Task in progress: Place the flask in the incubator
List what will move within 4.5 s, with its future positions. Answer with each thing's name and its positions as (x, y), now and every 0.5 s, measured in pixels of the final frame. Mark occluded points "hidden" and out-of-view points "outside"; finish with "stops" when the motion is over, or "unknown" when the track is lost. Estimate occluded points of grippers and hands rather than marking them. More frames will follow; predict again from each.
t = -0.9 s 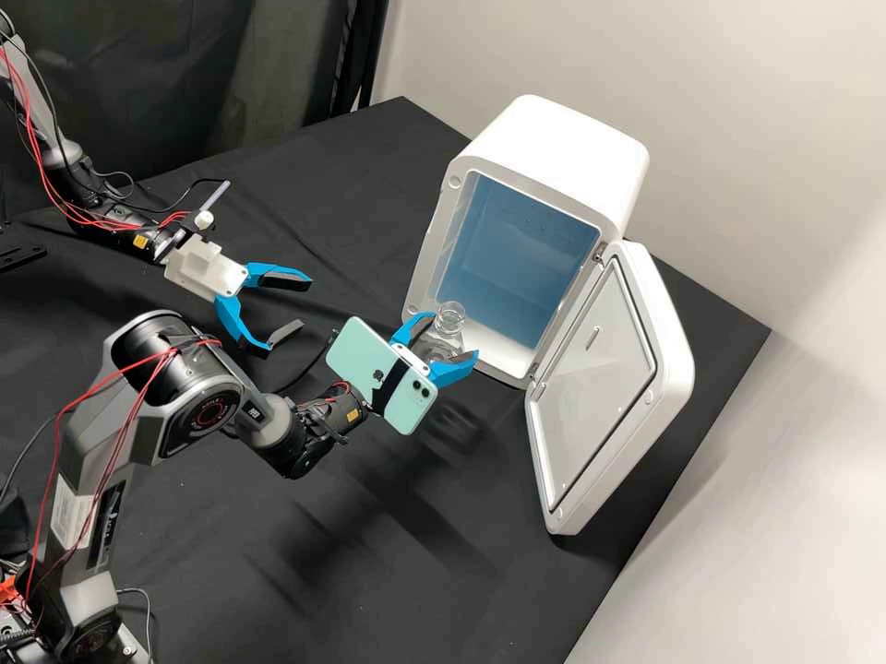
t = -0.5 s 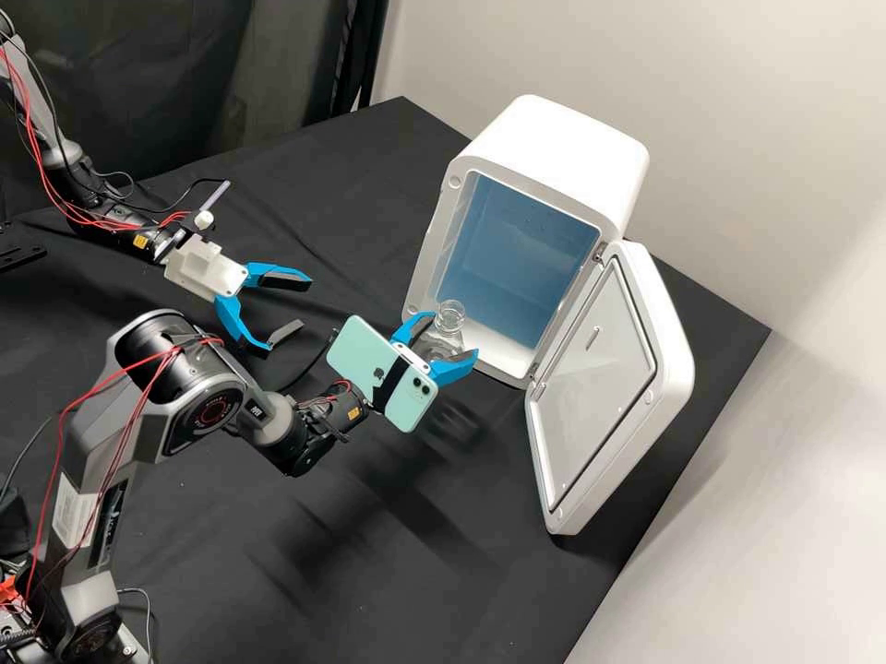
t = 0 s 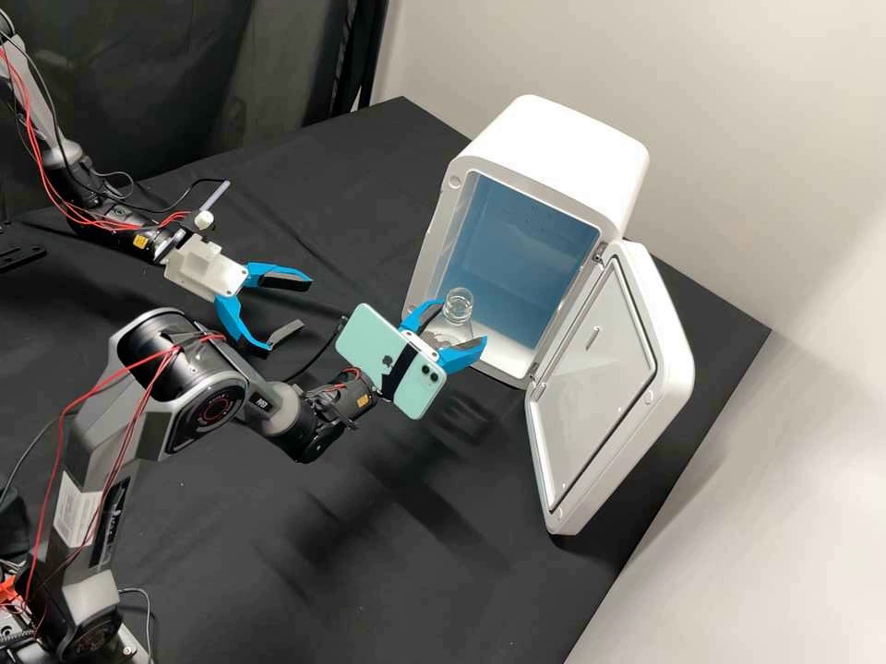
clear glass flask: (447, 329) (452, 319) (455, 313) (465, 310) (478, 308) (492, 303) (508, 290) (517, 282) (521, 275) (517, 269)
robot's right gripper: (450, 331) (454, 323) (457, 319) (468, 316) (479, 319) (497, 302) (511, 292) (514, 289) (520, 278) (511, 273)

